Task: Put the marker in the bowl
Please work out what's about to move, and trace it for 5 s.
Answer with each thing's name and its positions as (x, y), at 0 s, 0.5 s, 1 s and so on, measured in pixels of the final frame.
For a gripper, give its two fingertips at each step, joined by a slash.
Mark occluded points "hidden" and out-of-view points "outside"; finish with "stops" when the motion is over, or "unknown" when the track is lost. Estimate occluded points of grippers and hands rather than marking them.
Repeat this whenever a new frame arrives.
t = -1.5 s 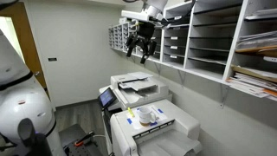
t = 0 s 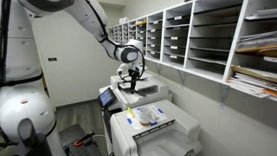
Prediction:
yellow marker: (131, 112) (131, 112) (131, 112) (131, 112) (131, 112) (131, 112) (131, 111) (137, 104) (143, 98) (145, 99) (147, 103)
gripper: (133, 93)/(134, 87) (133, 94)/(134, 88) (130, 99)/(135, 94) (126, 111)/(134, 107) (128, 114)/(136, 111) (130, 115)/(135, 113) (133, 114)/(134, 113) (139, 103)/(140, 102) (145, 97)/(146, 96) (145, 96)/(147, 95) (149, 103)/(150, 102)

